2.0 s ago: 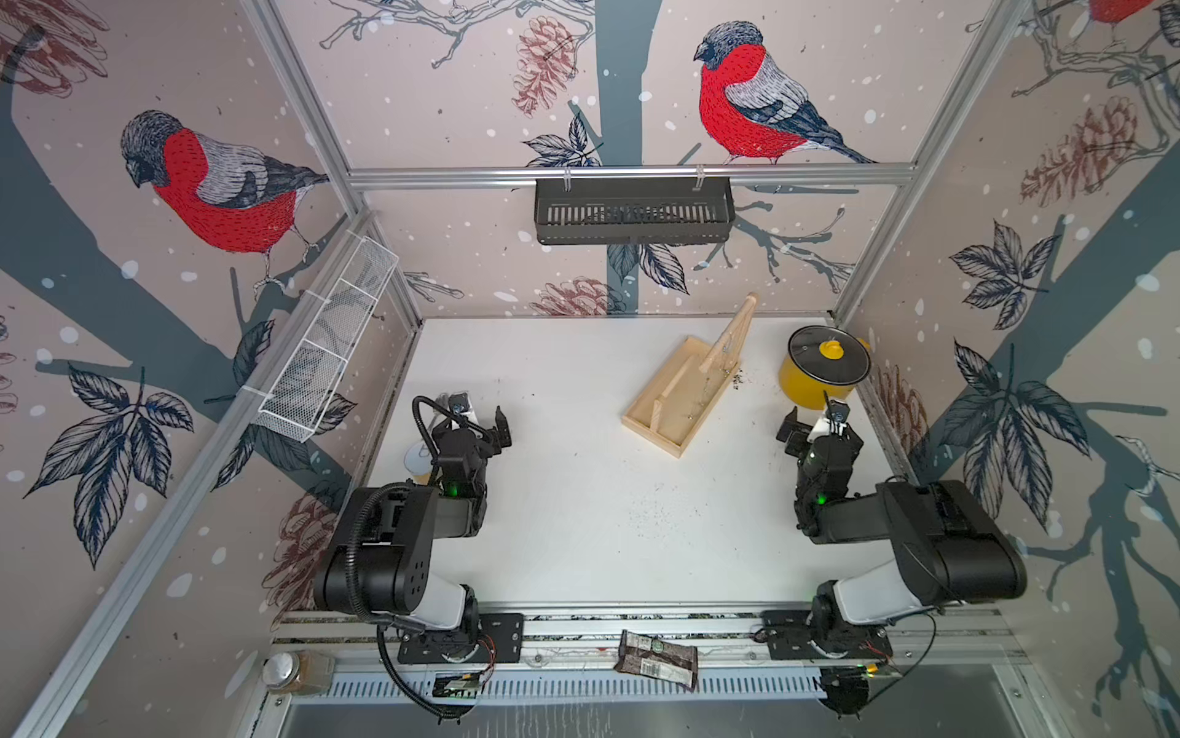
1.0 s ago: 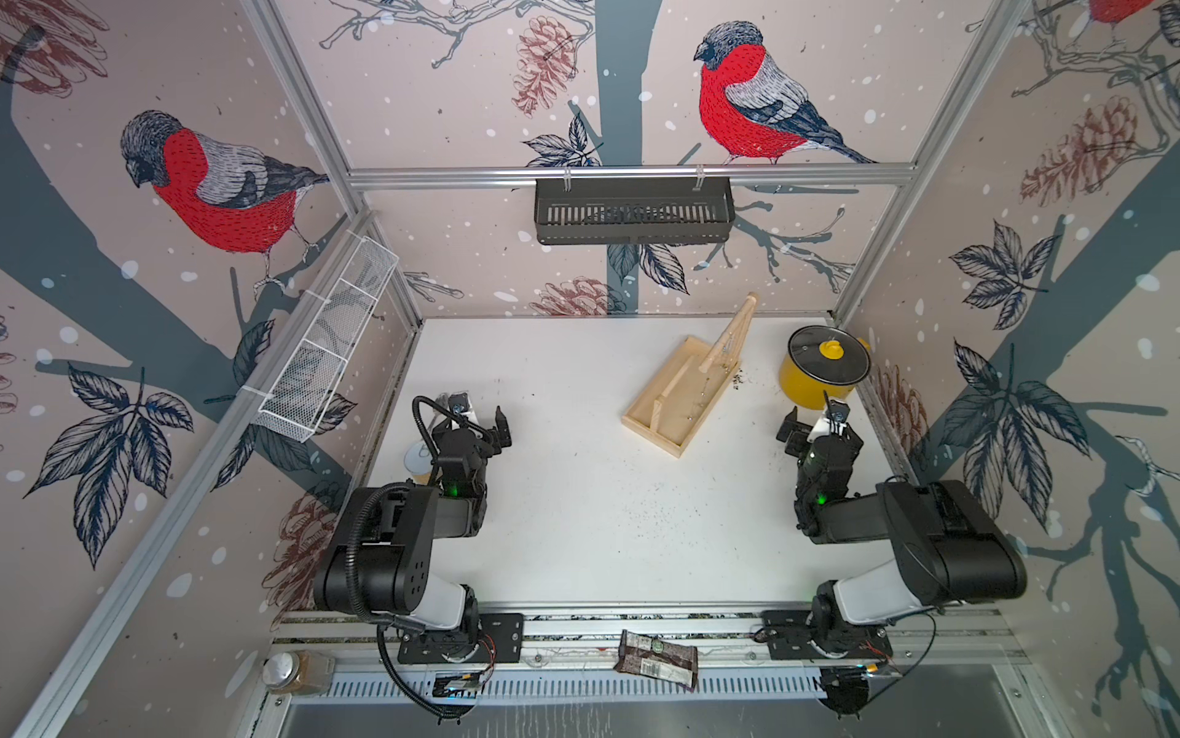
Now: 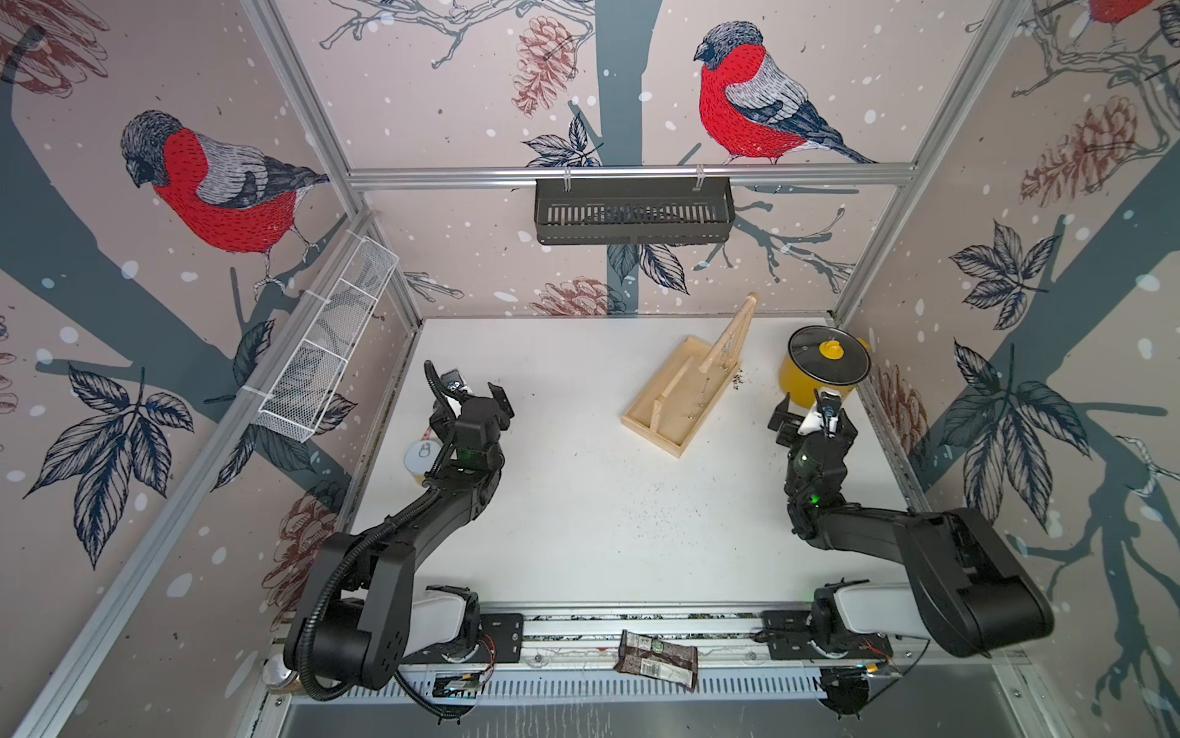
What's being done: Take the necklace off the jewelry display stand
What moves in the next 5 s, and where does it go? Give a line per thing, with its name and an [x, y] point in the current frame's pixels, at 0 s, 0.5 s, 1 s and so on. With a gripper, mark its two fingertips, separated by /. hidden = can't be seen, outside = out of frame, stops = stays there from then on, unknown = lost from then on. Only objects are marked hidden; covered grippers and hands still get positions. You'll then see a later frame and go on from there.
robot's left gripper: [445, 405]/[489, 385] [480, 398]/[519, 375] [582, 389]/[618, 384] [622, 384]/[654, 381] [628, 388]/[660, 385] [628, 389]/[660, 386] [628, 386]/[660, 384] stops
robot's right gripper: [790, 395]/[840, 410] [831, 380]/[873, 411] [758, 374]/[805, 387] [722, 383]/[762, 383] [724, 380]/[759, 376] [707, 381]/[736, 374] [704, 375]/[729, 368] [705, 374]/[727, 368] [704, 370]/[725, 364] [704, 368]/[721, 363] [701, 369]/[714, 364]

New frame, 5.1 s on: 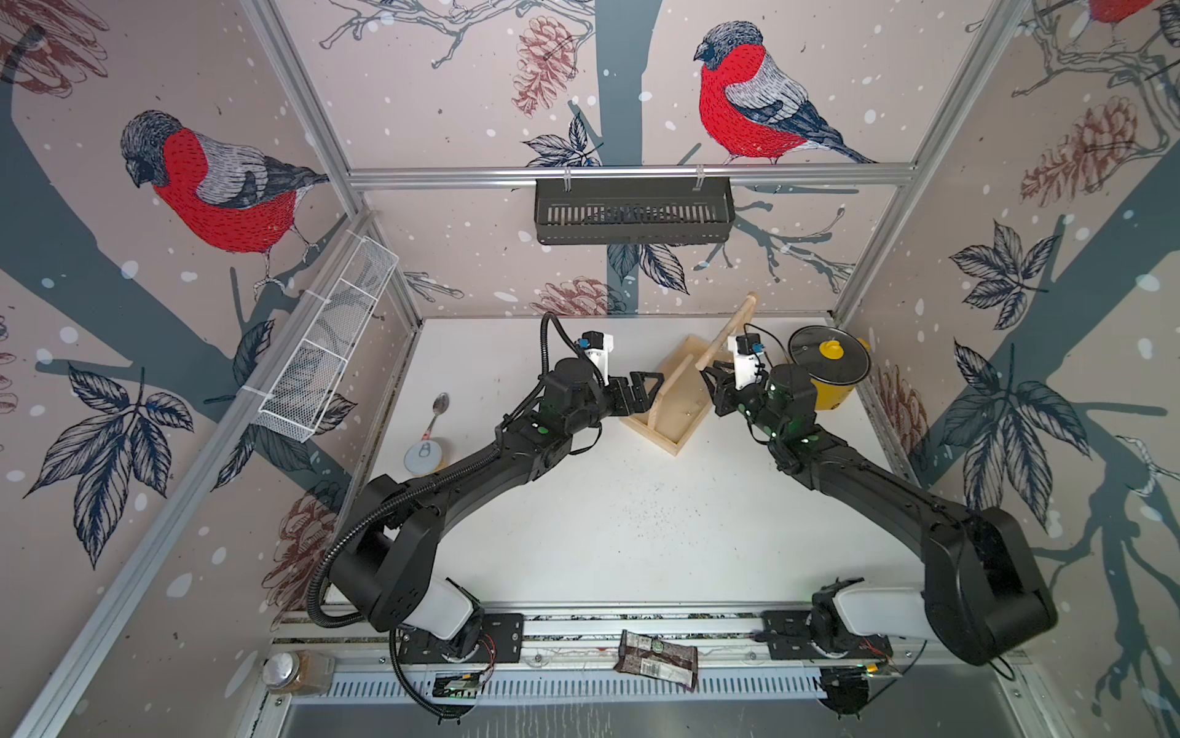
robot's left gripper: [629, 380]/[663, 377] [629, 381]/[663, 378] [628, 382]/[662, 379] [628, 383]/[662, 379] [628, 383]/[662, 379] [628, 383]/[662, 379] [626, 385]/[660, 381] [622, 387]/[656, 383] [617, 394]/[652, 389] [618, 406]/[653, 405] [614, 411]/[650, 412]
robot's right gripper: [701, 368]/[713, 364] [702, 368]/[711, 365] [702, 368]/[707, 366] [701, 368]/[706, 366] [704, 365]/[707, 365] [704, 366]/[706, 365] [705, 364]/[706, 363] [701, 364]/[702, 364] [699, 363]/[700, 363] [696, 360]/[697, 360] [689, 354]/[690, 353]

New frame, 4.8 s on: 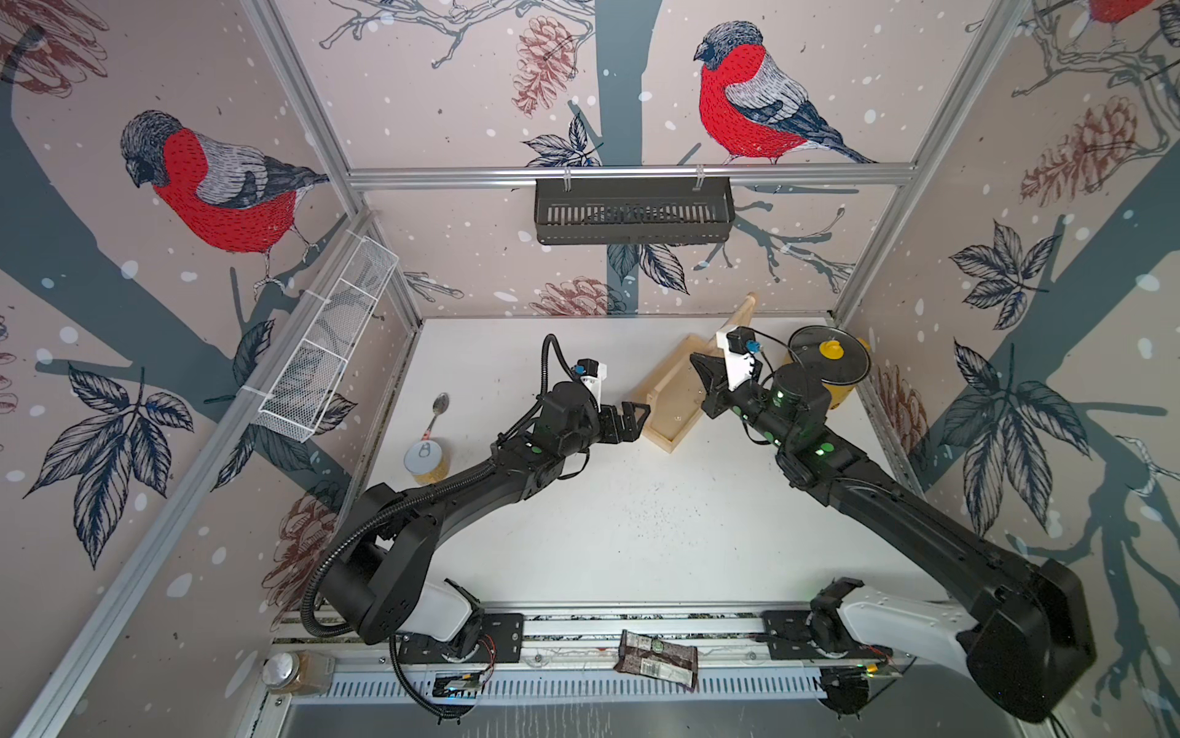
thin chain necklace: [686, 378] [680, 373] [669, 369] [660, 367] [656, 368] [654, 369] [652, 369] [650, 370] [647, 372] [639, 383] [633, 385]
robot's left gripper: [613, 408]/[649, 408] [618, 414]/[652, 418] [624, 406]/[660, 413] [634, 398]/[661, 407] [639, 398]/[661, 406] [642, 406]/[653, 411] [643, 404]/[653, 408] [647, 406]/[651, 408] [643, 409]/[648, 412] [640, 422]/[643, 423] [637, 425]/[640, 427]
robot's right gripper: [692, 356]/[693, 356] [685, 347]/[686, 347] [672, 342]/[673, 341] [661, 338]/[662, 337] [658, 337]/[659, 336] [655, 340]/[656, 339] [654, 341]/[655, 341] [652, 341]/[653, 340] [651, 342]/[652, 341] [641, 355]/[642, 355] [635, 357]/[636, 356]

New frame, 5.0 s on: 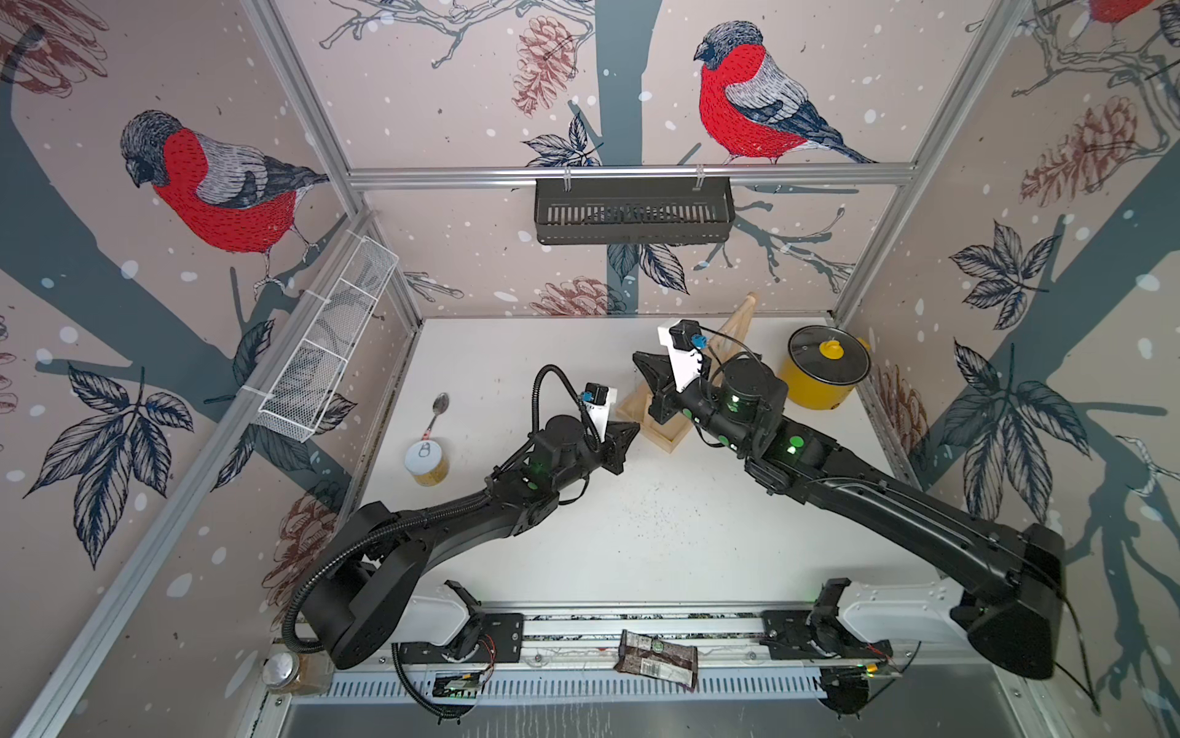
thin chain necklace: [632, 386] [608, 404] [586, 415] [568, 421] [565, 415] [566, 404] [572, 398] stops
robot's left gripper: [637, 425]/[640, 427] [601, 449]/[603, 449] [578, 472]/[581, 472] [546, 458]/[574, 450] [504, 455]/[541, 437] [532, 435]/[569, 427] [555, 402]/[592, 403] [575, 395]/[596, 398] [583, 396]/[597, 400] [579, 400]/[589, 403] [585, 407]/[594, 410]
robot's right gripper: [634, 356]/[635, 355] [609, 374]/[610, 373] [586, 385]/[587, 385] [567, 391]/[568, 391] [564, 387]/[565, 386] [565, 372]/[566, 371] stops

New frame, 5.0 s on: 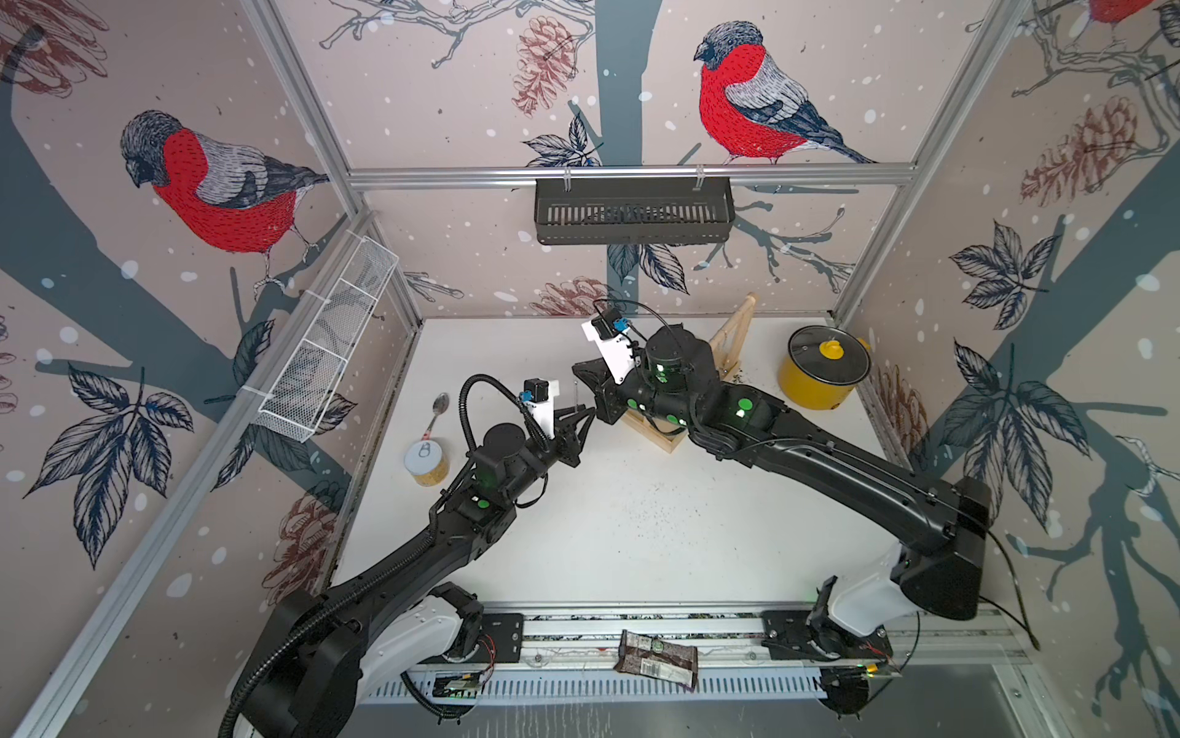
robot's left gripper: [585, 407]/[594, 410] [585, 414]/[592, 417] [585, 414]/[592, 417] [584, 421]/[592, 423] [584, 422]/[591, 425] [584, 425]/[592, 428] stops

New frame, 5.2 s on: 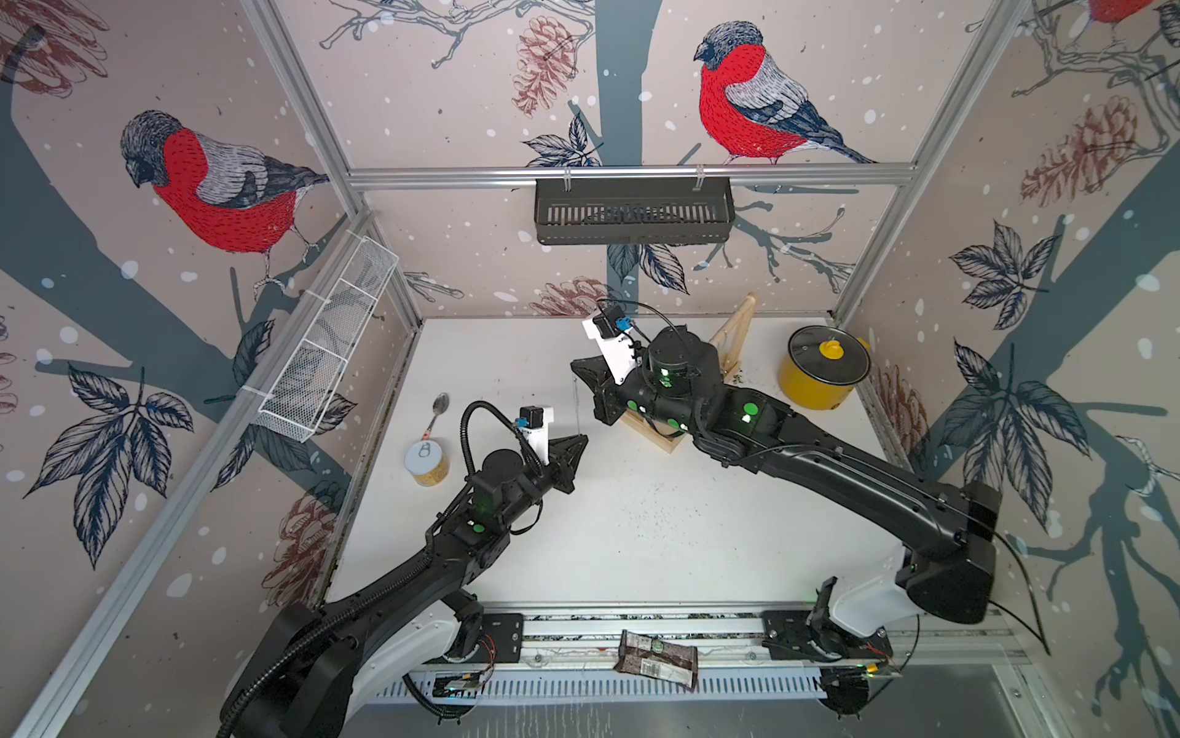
thin chain necklace: [577, 400] [575, 403] [572, 417] [565, 438] [555, 453] [546, 457] [538, 454] [540, 451] stops
robot's left gripper: [582, 436]/[587, 438] [581, 434]/[585, 435] [580, 453]/[583, 454] [565, 481]/[568, 480] [556, 497]/[559, 495] [541, 505]/[543, 504] [541, 499]/[544, 497] [545, 496]/[548, 494] [542, 498]/[546, 496] [537, 496]/[541, 492] [531, 496]/[536, 491]
robot's right gripper: [573, 366]/[573, 365] [572, 366]/[573, 365] [569, 385]/[570, 384] [564, 397]/[565, 397] [554, 421]/[555, 421] [543, 421]/[544, 421] [532, 421]/[533, 421] [538, 418]/[539, 417] stops

